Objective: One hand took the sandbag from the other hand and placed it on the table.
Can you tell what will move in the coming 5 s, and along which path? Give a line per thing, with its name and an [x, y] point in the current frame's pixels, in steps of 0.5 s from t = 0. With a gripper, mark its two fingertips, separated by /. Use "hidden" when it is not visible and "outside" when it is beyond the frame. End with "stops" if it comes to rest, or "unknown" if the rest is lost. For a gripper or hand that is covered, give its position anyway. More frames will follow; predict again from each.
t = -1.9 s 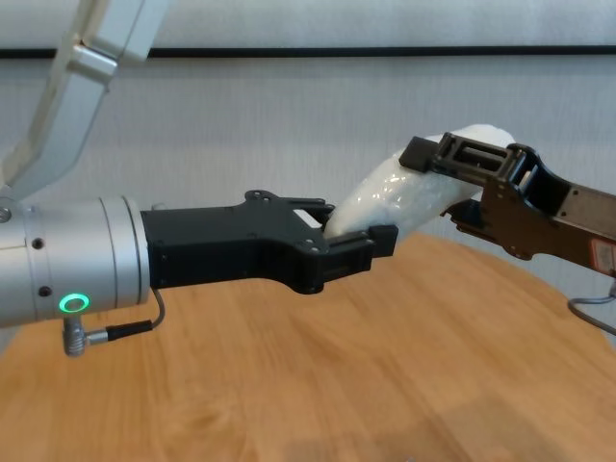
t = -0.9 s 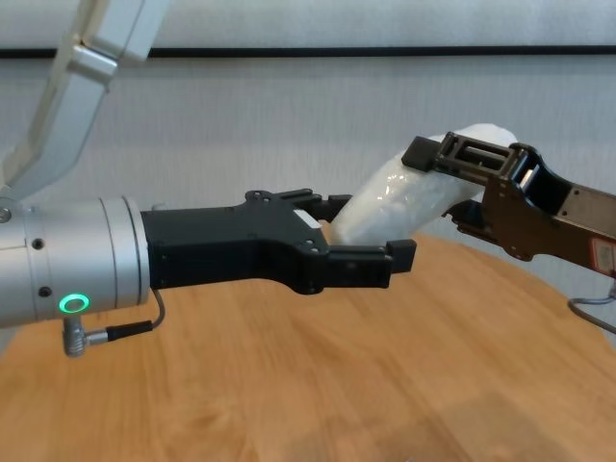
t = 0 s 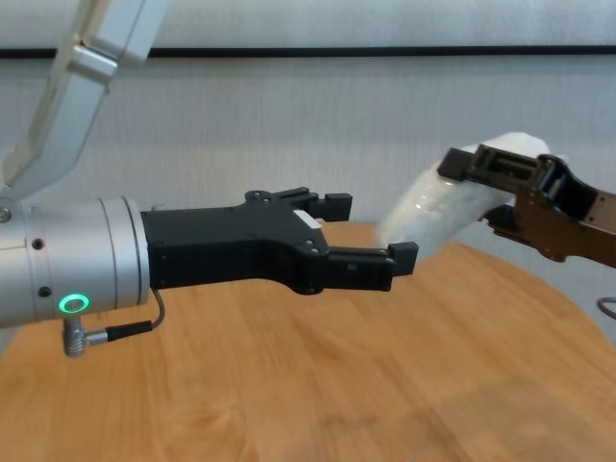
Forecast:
white plastic-wrapped sandbag: [461, 197] [486, 203] [498, 203] [512, 204] [532, 206] [549, 212] [559, 227] [555, 246] [547, 273] [546, 288] [538, 299]
robot's left gripper: [356, 183]/[416, 226] [320, 184]/[383, 218] [246, 197]/[316, 217] [210, 194]/[284, 213] [211, 177]/[285, 200] stops
robot's right gripper: [449, 153]/[464, 189] [473, 159]/[487, 193] [486, 160]/[501, 193] [501, 161]/[517, 194] [519, 164]/[535, 197] [533, 174]/[552, 203] [539, 195]/[563, 218] [530, 223]/[557, 238] [520, 250]/[549, 261] [516, 268]/[546, 275] [511, 278]/[541, 283]

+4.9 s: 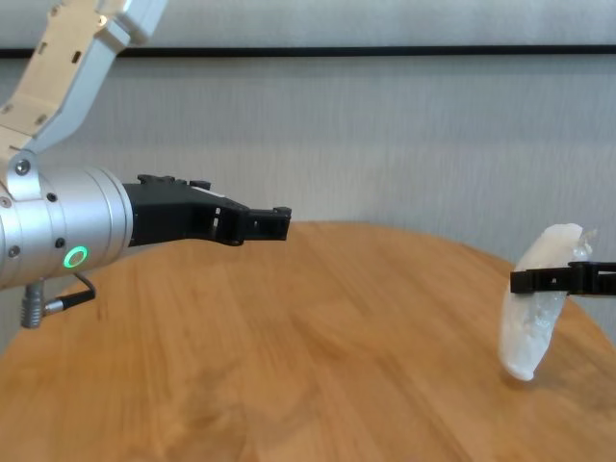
white plastic-wrapped sandbag: [538, 299] [539, 299] [515, 301] [488, 309] [455, 327] stops
robot's left gripper: [211, 176]/[285, 199] [211, 176]/[285, 199] [211, 176]/[285, 199] [211, 176]/[285, 199] [211, 176]/[285, 199] [199, 175]/[275, 197] [162, 159]/[240, 179] [147, 143]/[228, 163] [120, 150]/[202, 169] [101, 160]/[184, 178] [101, 159]/[184, 177]
robot's right gripper: [512, 276]/[541, 282] [508, 277]/[543, 283] [504, 274]/[550, 283] [503, 274]/[553, 283] [503, 273]/[554, 283] [497, 269]/[547, 278] [454, 236]/[506, 239] [388, 198]/[444, 190] [323, 182]/[383, 170] [291, 176]/[353, 164] [281, 174]/[343, 161]

